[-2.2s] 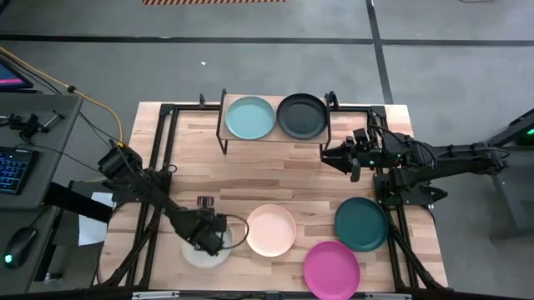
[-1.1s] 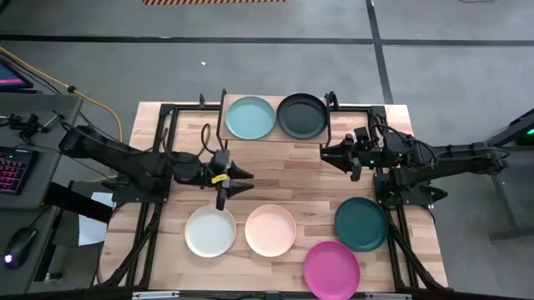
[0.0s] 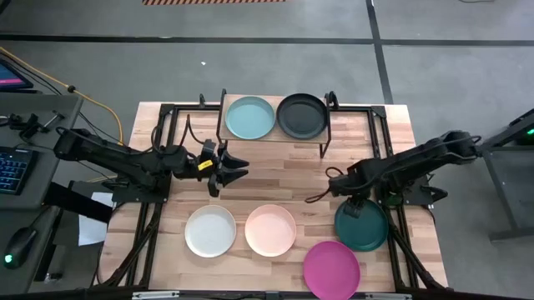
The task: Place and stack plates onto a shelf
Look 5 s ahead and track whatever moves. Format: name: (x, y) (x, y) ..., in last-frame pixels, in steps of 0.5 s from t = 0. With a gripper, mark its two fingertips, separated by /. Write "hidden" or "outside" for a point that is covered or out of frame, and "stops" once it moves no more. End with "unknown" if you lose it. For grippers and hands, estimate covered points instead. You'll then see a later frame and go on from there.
dark teal plate: (361, 224) (361, 221) (354, 222) (327, 213) (302, 162) (302, 120) stops
robot's left gripper: (249, 165)/(248, 172) (249, 163)/(248, 170) (241, 152)/(239, 159) (219, 131)/(217, 138) (218, 128)/(216, 136) (217, 127)/(215, 134) (214, 124)/(212, 132) (214, 123)/(212, 130) (218, 126)/(217, 133) (227, 135)/(227, 143) (234, 155)/(234, 163)
robot's right gripper: (355, 205)/(359, 196) (356, 202)/(358, 194) (356, 200)/(356, 200) (339, 197)/(339, 197) (320, 147)/(320, 147) (335, 106)/(335, 106) (327, 106)/(327, 106) (327, 98)/(334, 95) (339, 121)/(343, 116) (323, 144)/(324, 137) (321, 143)/(321, 135)

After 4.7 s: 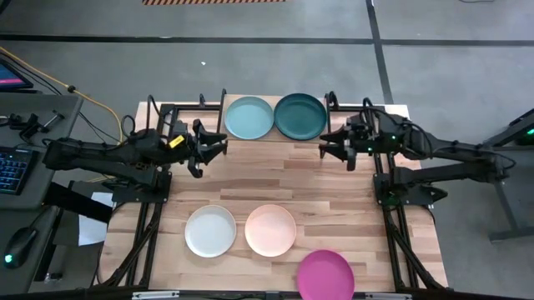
white plate: (210, 231) (210, 231) (211, 231) (214, 230) (225, 216) (233, 202) (238, 197) (248, 155) (250, 113) (251, 113) (248, 118)
robot's left gripper: (227, 136)/(227, 144) (225, 183)/(226, 191) (214, 204)/(214, 212) (215, 207)/(215, 211) (219, 193)/(219, 193) (219, 180)/(219, 180) (224, 178)/(224, 178) (233, 146)/(233, 146) (228, 93)/(228, 93) (230, 104)/(230, 105) (228, 103)/(229, 103)

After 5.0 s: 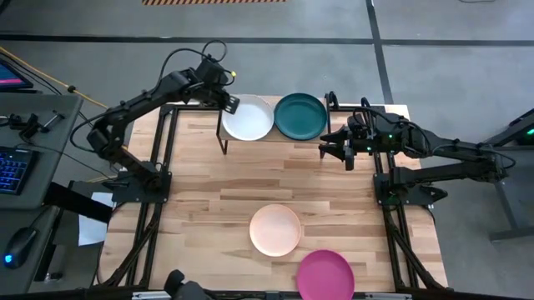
pale pink plate: (275, 230) (275, 230) (275, 230) (275, 230) (275, 230) (275, 230) (275, 230) (275, 230) (275, 230) (282, 230) (290, 229)
robot's left gripper: (228, 103)/(229, 103) (230, 91)/(235, 93) (243, 93)/(246, 100) (235, 110)/(235, 117) (234, 110)/(234, 117) (235, 112)/(235, 118) (236, 119)/(235, 125) stops
robot's right gripper: (319, 147)/(321, 139) (319, 147)/(321, 139) (319, 145)/(320, 138) (319, 144)/(320, 137) (319, 142)/(320, 135) (319, 139)/(319, 132) (295, 196)/(297, 189) (296, 223)/(302, 218) (293, 219)/(301, 214) (296, 219)/(300, 216) (302, 214)/(302, 214)

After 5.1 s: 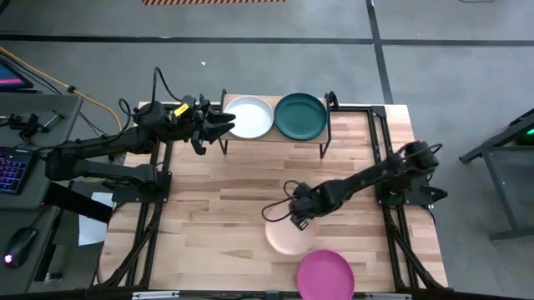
pale pink plate: (291, 229) (295, 216) (298, 203) (279, 164) (260, 126) (251, 111) (248, 111) (247, 113) stops
robot's right gripper: (306, 210)/(306, 210) (329, 200)/(329, 200) (319, 188)/(319, 188) (317, 119)/(317, 119) (294, 105)/(294, 105) (269, 109)/(269, 109) (269, 110)/(269, 110) (269, 110)/(269, 110) (269, 112)/(270, 112) (269, 112)/(272, 113) (279, 103)/(283, 102)

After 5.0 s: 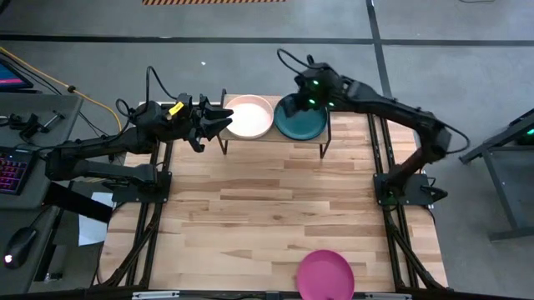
magenta plate: (325, 278) (325, 278) (325, 278) (325, 278) (325, 278) (325, 278) (325, 278) (325, 267) (327, 247) stops
robot's left gripper: (233, 112)/(232, 119) (233, 112)/(233, 119) (233, 109)/(233, 116) (242, 113)/(243, 119) (246, 109)/(247, 115) (247, 114)/(248, 121) (246, 109)/(247, 116) (246, 109)/(247, 116) (245, 107)/(247, 114) (245, 107)/(247, 114) (247, 112)/(248, 119)
robot's right gripper: (279, 103)/(283, 102) (328, 128)/(331, 124) (323, 136)/(325, 133) (318, 153)/(318, 149) (322, 217)/(321, 213) (317, 277)/(319, 276) (327, 263)/(327, 263) (325, 241)/(325, 241) (329, 207)/(329, 207) (333, 191)/(333, 191) (335, 203)/(336, 203)

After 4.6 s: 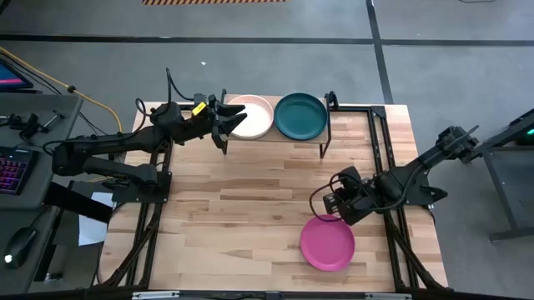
magenta plate: (327, 242) (327, 242) (327, 242) (327, 242) (327, 242) (327, 242) (327, 242) (326, 242) (310, 212) (296, 169) (299, 116)
robot's left gripper: (245, 107)/(247, 114) (247, 113)/(248, 120) (247, 113)/(248, 120) (245, 108)/(247, 113) (245, 106)/(246, 112) (245, 106)/(246, 112) (245, 106)/(246, 112) (245, 106)/(246, 112) (230, 94)/(231, 101) (221, 88)/(222, 94) (222, 89)/(223, 95)
robot's right gripper: (333, 194)/(333, 194) (337, 206)/(337, 206) (363, 216)/(367, 210) (366, 213)/(370, 206) (357, 229)/(362, 225) (348, 232)/(353, 230) (345, 232)/(351, 231) (339, 228)/(343, 228) (329, 220)/(329, 220) (317, 170)/(317, 170) (329, 104)/(329, 104)

